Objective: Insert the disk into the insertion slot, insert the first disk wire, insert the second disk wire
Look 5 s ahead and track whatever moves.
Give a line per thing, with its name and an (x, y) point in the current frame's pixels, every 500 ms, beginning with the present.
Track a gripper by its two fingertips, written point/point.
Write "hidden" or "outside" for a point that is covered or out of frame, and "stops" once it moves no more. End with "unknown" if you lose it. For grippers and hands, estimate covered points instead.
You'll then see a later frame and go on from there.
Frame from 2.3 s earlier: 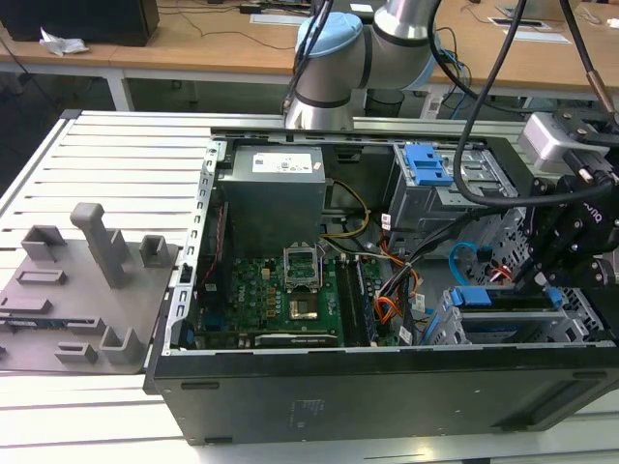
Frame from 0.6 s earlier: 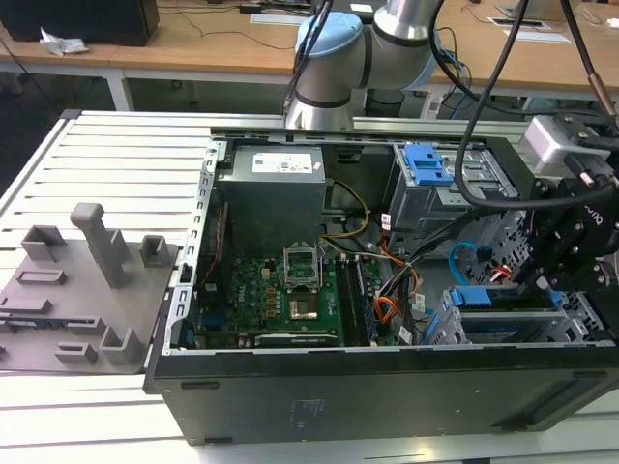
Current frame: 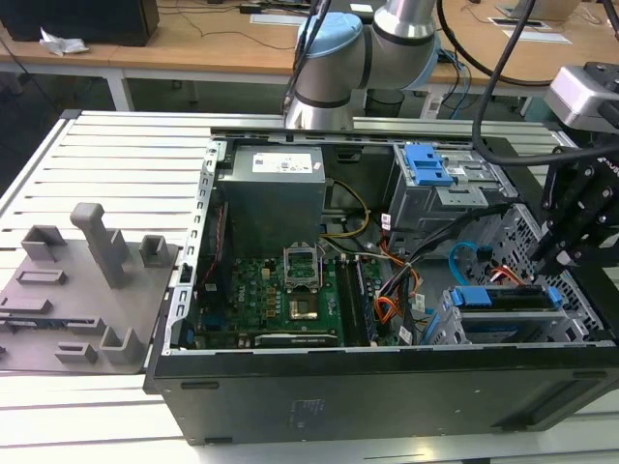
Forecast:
gripper: (542, 256)/(548, 267) (545, 260)/(546, 262) (545, 260)/(545, 261) (545, 260)/(545, 261) (539, 263)/(539, 264) (525, 265)/(525, 265) (518, 266)/(518, 267) (518, 266)/(518, 267) (517, 266)/(518, 267) (513, 260)/(521, 274) (522, 258)/(530, 274)

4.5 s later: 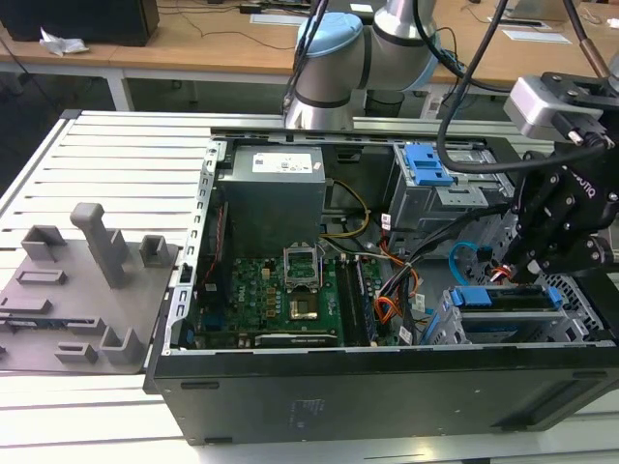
gripper: (513, 260)/(521, 274) (522, 258)/(530, 274) (517, 248)/(525, 264) (512, 240)/(520, 255) (507, 236)/(515, 250) (501, 235)/(508, 250) (497, 236)/(505, 251) (491, 238)/(501, 253) (481, 242)/(490, 257) stops

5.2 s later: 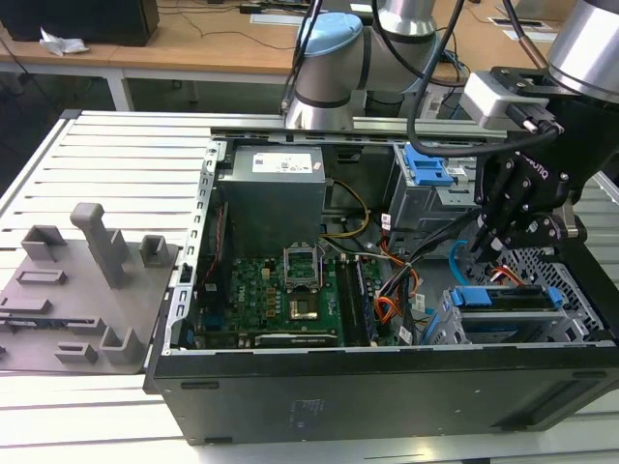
blue SATA data cable: (463, 257) (465, 260) (467, 263) (468, 266) (470, 269) (470, 269) (472, 268) (474, 267) (476, 266) stops
gripper: (482, 249)/(485, 254) (482, 249)/(485, 254) (487, 259)/(490, 264) (495, 271)/(498, 277) (498, 275)/(501, 280) (498, 275)/(501, 280) (497, 274)/(500, 279) (497, 273)/(499, 278) stops

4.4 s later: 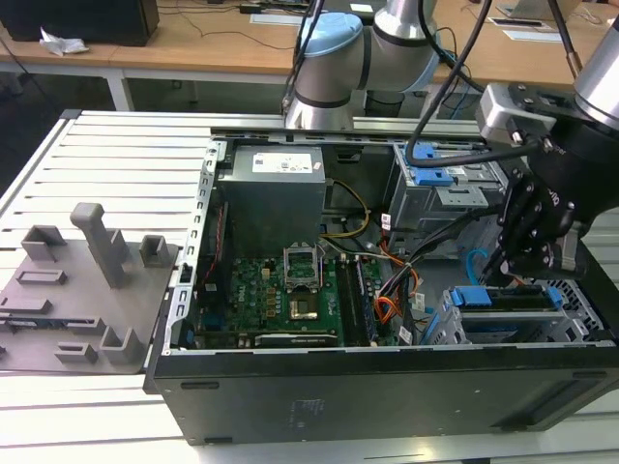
gripper: (496, 271)/(497, 276) (496, 271)/(496, 276) (496, 270)/(496, 275) (496, 269)/(496, 274) (496, 269)/(496, 273) (496, 270)/(497, 275) (497, 271)/(498, 276) (497, 273)/(499, 278) (498, 273)/(500, 278) (502, 273)/(504, 278) (514, 275)/(516, 280)

